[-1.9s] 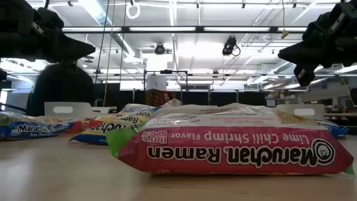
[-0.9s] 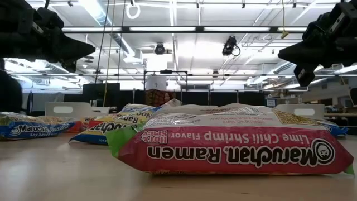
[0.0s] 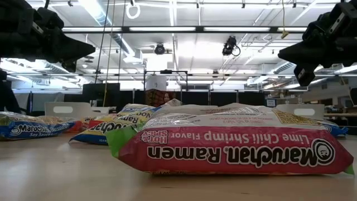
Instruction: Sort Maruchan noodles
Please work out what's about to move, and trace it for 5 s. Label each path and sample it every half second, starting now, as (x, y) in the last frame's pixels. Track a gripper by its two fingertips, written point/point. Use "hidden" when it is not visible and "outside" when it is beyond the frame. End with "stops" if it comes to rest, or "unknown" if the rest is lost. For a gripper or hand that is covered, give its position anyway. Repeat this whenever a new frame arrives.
robot's left gripper: (95, 51)/(94, 49) (95, 51)/(94, 49) (95, 30)/(94, 28) (92, 23)/(92, 22) (106, 41)/(106, 41) (111, 94)/(114, 92) (56, 122)/(78, 121) (79, 126)/(103, 122) (106, 119)/(126, 111) (121, 96)/(114, 104) (117, 125)/(104, 137)

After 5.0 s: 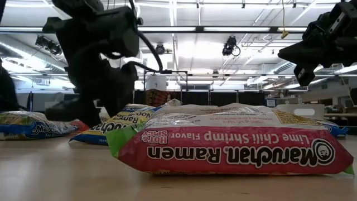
red ramen packet: (105, 124) hidden hidden hidden hidden (104, 78) (96, 79) (91, 93) (92, 102) (95, 107) (97, 112)
robot's left gripper: (117, 125)/(104, 137) (123, 117)/(113, 129) (124, 124)/(114, 136) (131, 127)/(131, 127) (128, 97)/(128, 97) (100, 64)/(100, 64) (94, 69)/(94, 69) (90, 85)/(90, 85) (89, 94)/(89, 94) (91, 94)/(91, 94) (93, 105)/(93, 106)

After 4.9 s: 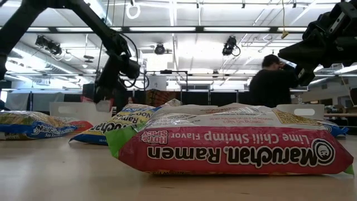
red ramen packet: (68, 125) (68, 125) (68, 125) (68, 125) (68, 125) (68, 125) (68, 125) (69, 125) (70, 126) (106, 102) (109, 86)
robot's left gripper: (94, 104)/(94, 104) (94, 102)/(94, 105) (92, 96)/(92, 101) (96, 89)/(97, 93) (99, 53)/(103, 52) (85, 43)/(93, 43) (43, 88)/(51, 97) (55, 122)/(66, 130) (60, 127)/(62, 129) (97, 89)/(97, 89) (119, 54)/(119, 54)

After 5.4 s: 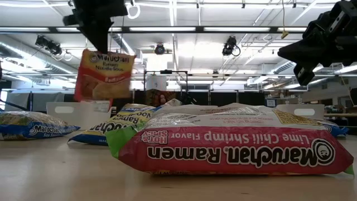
red ramen packet: (104, 75) (100, 67) (92, 81) (89, 97) (88, 108) (88, 111) (90, 113) stops
robot's left gripper: (105, 55)/(106, 55) (103, 43)/(103, 43) (95, 67)/(95, 66) (82, 85)/(83, 85) (95, 90)/(95, 90) (89, 98)/(90, 97) (93, 99)/(100, 95) (102, 72)/(111, 67) (102, 65)/(112, 58) (59, 44)/(69, 27) outside

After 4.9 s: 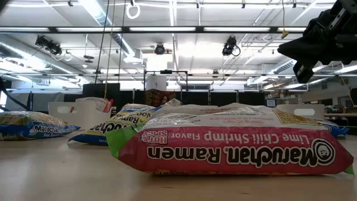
red ramen packet: hidden hidden hidden (6, 148) (11, 146) (19, 145) (28, 146) (38, 145) (62, 121) (108, 55) (115, 63)
robot's left gripper: outside outside outside outside outside outside outside outside (32, 80)/(32, 80) (116, 39)/(116, 39) (118, 54)/(118, 54)

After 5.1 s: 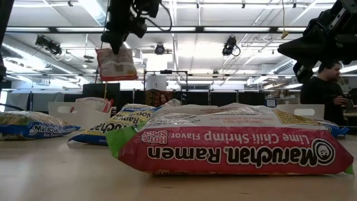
red ramen packet: (117, 65) (98, 66) (71, 77) (76, 97) (77, 105) (77, 109) (77, 113) (79, 113) (81, 113) hidden hidden
blue and yellow ramen packet: (122, 126) (122, 126) (122, 126) (122, 126) (122, 126) (122, 126) (122, 126) (122, 126) (122, 126) (97, 127) (56, 127)
pink lime chili shrimp ramen packet: (231, 141) (231, 141) (231, 141) (231, 141) (231, 141) (231, 141) (231, 141) (231, 141) (231, 141) (232, 145) (234, 152)
robot's left gripper: (115, 54)/(115, 54) (100, 55)/(100, 55) (71, 64)/(71, 64) (79, 86)/(79, 86) (78, 93)/(78, 93) (84, 98)/(82, 100) (89, 88)/(82, 97) (106, 58)/(101, 70) (141, 28)/(145, 26) (161, 96)/(165, 100) (149, 100)/(138, 96)
robot's right gripper: (279, 49)/(277, 51) (279, 49)/(277, 51) (279, 49)/(277, 51) (279, 49)/(277, 51) (279, 49)/(277, 51) (277, 42)/(276, 45) (278, 21)/(277, 23) (263, 8)/(263, 9) (254, 73)/(254, 74) (252, 132)/(252, 132) (248, 120)/(248, 120)

